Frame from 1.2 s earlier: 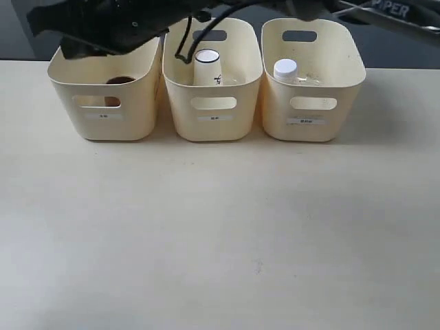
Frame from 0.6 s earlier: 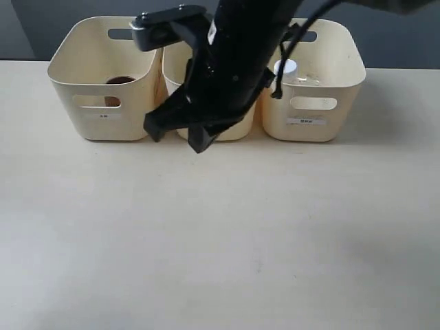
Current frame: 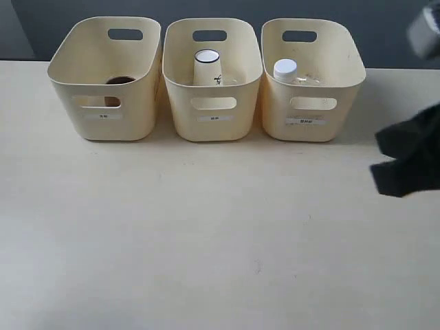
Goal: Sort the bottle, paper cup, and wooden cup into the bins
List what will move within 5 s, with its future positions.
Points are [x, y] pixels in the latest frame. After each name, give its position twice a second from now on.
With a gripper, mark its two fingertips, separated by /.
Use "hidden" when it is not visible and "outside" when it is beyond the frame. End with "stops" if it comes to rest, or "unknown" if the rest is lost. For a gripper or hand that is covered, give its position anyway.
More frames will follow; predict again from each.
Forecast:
robot's right gripper: [391, 136]/[391, 136] outside outside outside outside outside outside outside outside outside outside

